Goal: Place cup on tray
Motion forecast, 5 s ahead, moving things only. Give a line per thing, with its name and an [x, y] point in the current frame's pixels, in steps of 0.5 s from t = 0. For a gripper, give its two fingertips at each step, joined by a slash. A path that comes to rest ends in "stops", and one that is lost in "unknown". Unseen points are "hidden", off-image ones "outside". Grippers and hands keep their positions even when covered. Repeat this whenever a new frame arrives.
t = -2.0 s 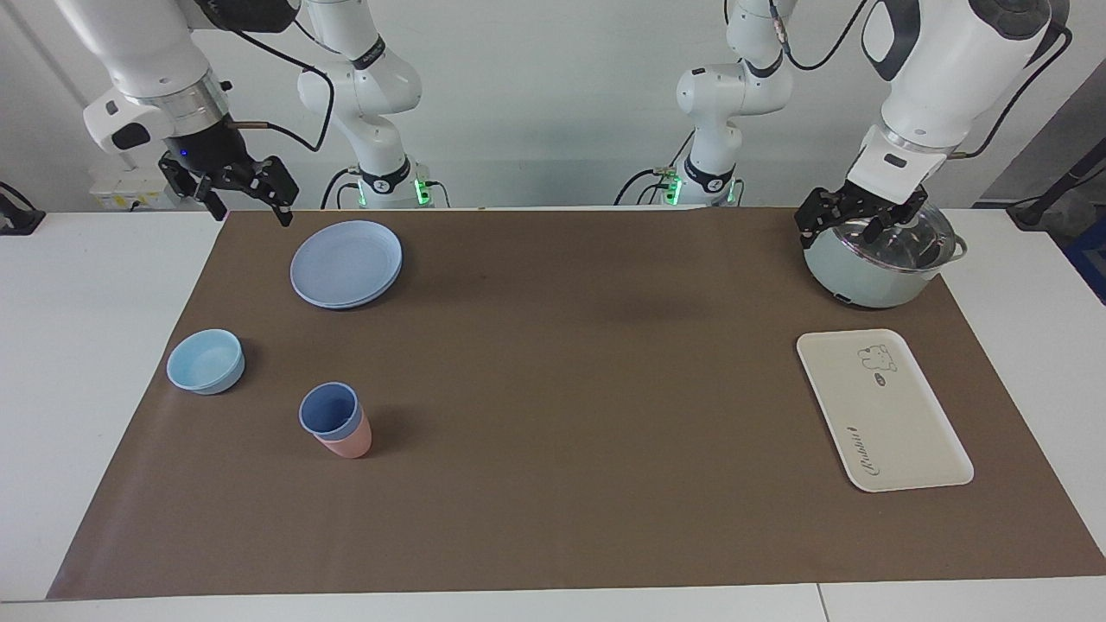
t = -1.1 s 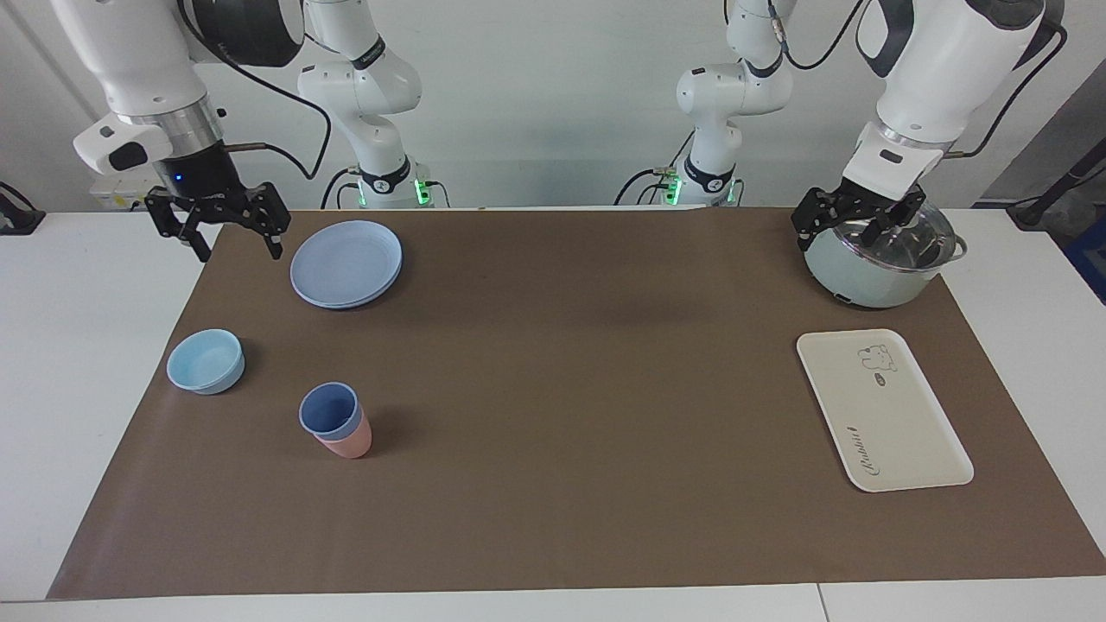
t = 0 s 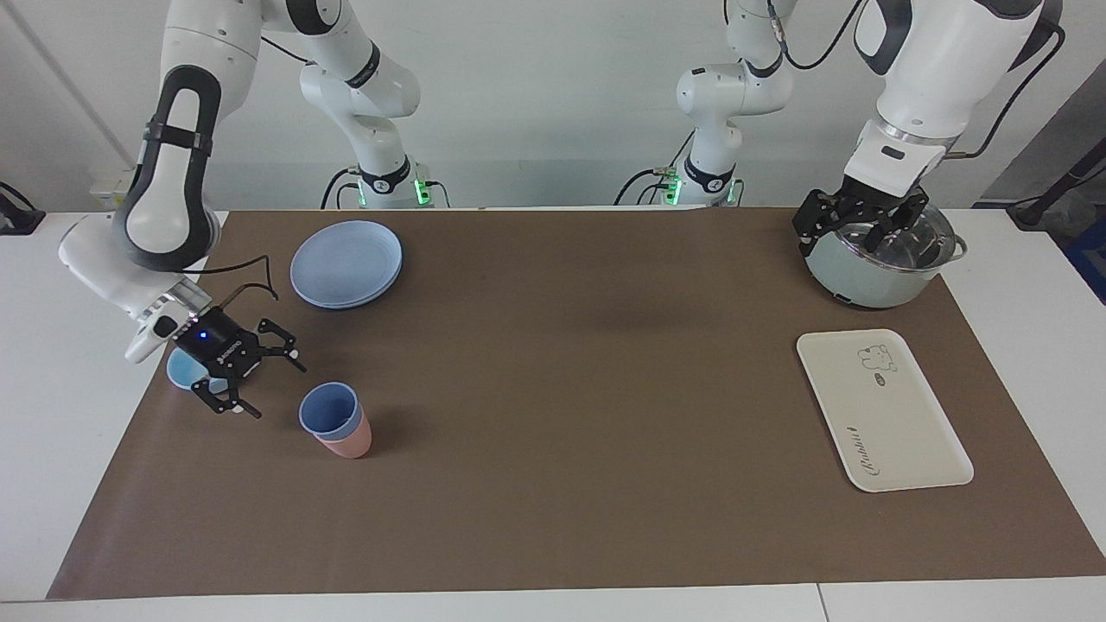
blue cup: [337, 420] [337, 420] [337, 420] [337, 420] [337, 420] [345, 418] [408, 355] [472, 317] [508, 302] stops
pink cup: [342, 430] [342, 430] [342, 430] [342, 430] [342, 430] [350, 427] [407, 367] [462, 330] [493, 315] stops
robot's left gripper: [808, 252]/[868, 248] [809, 252]/[869, 248] [797, 251]/[857, 248] [775, 247]/[836, 245] [772, 246]/[833, 245] [769, 247]/[829, 245] [729, 248]/[780, 255] [653, 274]/[696, 283] [561, 310]/[604, 321] [540, 300]/[583, 312] [540, 294]/[557, 299]
robot's right gripper: [264, 417]/[306, 375] [303, 431]/[338, 387] [319, 439]/[355, 395] [321, 446]/[359, 402] [330, 450]/[367, 409] [337, 451]/[371, 413] [389, 390]/[421, 347] [469, 347]/[495, 308] [503, 330]/[525, 294] stops

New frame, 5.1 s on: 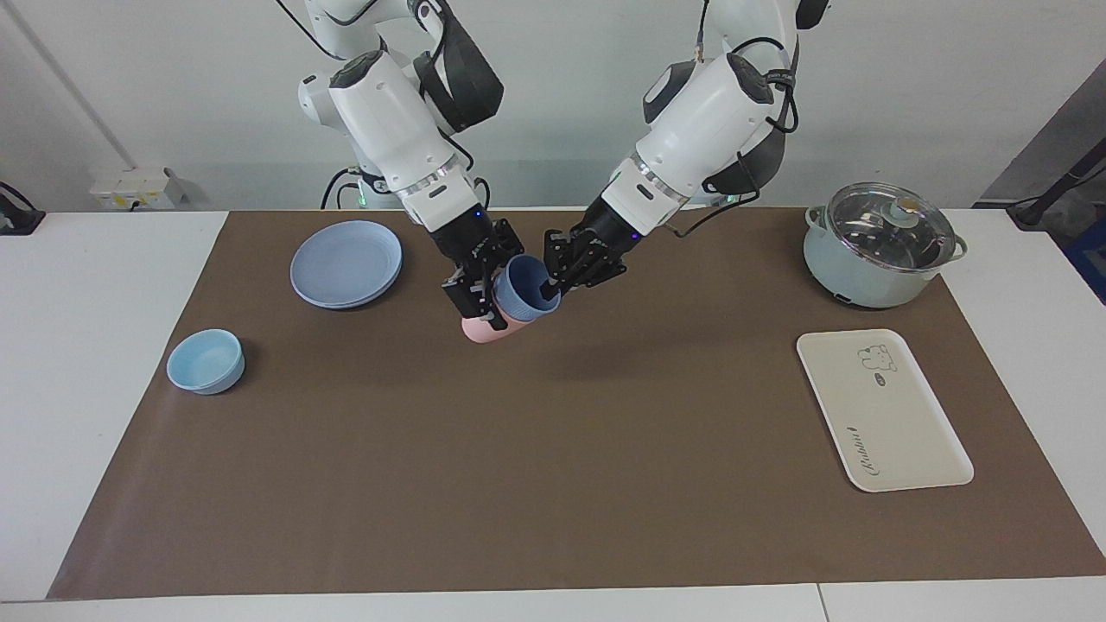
blue cup: [513, 299] [549, 303] [644, 320] [803, 339] [879, 351] [907, 382] [923, 407] stops
pink cup: [498, 311] [498, 313] [498, 313] [435, 342] [353, 395] [319, 422] [326, 436] stops
robot's left gripper: [544, 294]/[554, 297] [552, 293]/[555, 294] [674, 315]/[677, 316] [842, 336]/[845, 336] [920, 345]/[923, 345] [946, 374]/[949, 374] [952, 405]/[954, 404] [951, 408]/[966, 405] [927, 385]/[972, 380] [826, 357]/[885, 356] [818, 267]/[883, 267]
robot's right gripper: [504, 329]/[526, 293] [504, 329]/[525, 293] [502, 333]/[524, 298] [427, 365]/[465, 326] [336, 426]/[379, 385] [301, 452]/[340, 413] [312, 460]/[349, 422] [312, 457]/[353, 414] [300, 444]/[343, 398] [265, 402]/[318, 355] [262, 386]/[320, 354]

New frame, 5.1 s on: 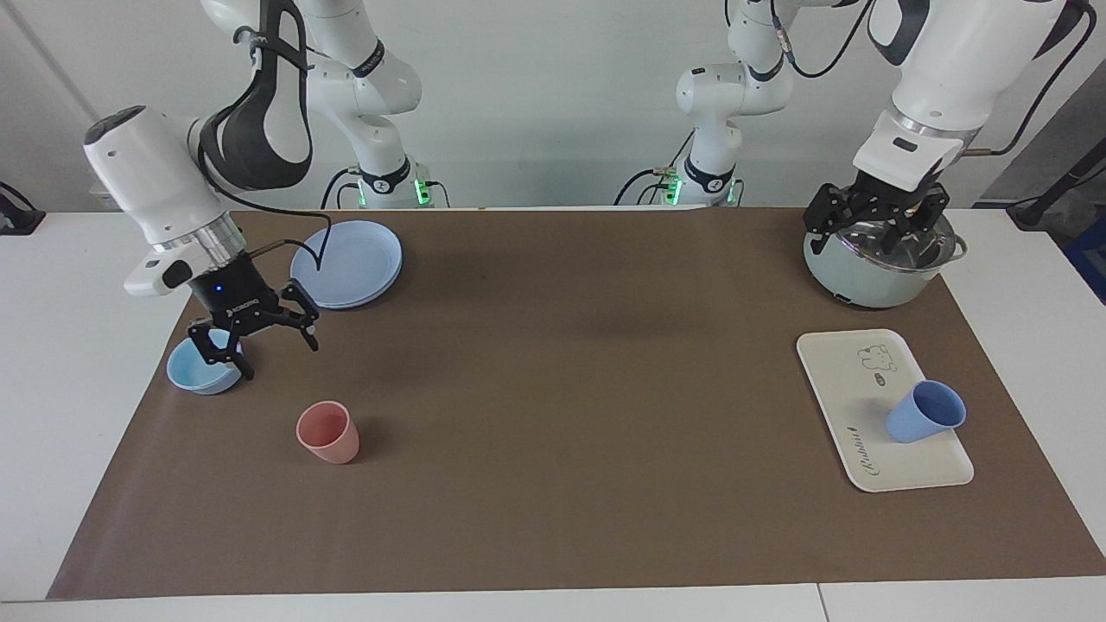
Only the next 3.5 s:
robot's left gripper: [819, 251]/[884, 251] [812, 231]/[876, 230] [813, 242]/[875, 241] [832, 250]/[892, 248] [834, 259]/[897, 258] [819, 255]/[879, 256] [828, 233]/[887, 234] [824, 237]/[884, 238]
robot's right gripper: [255, 378]/[315, 351] [235, 283]/[290, 288] [210, 219]/[271, 224] [206, 222]/[270, 226] [209, 194]/[275, 198] [209, 190]/[274, 193] [201, 200]/[267, 205] [205, 200]/[271, 204]

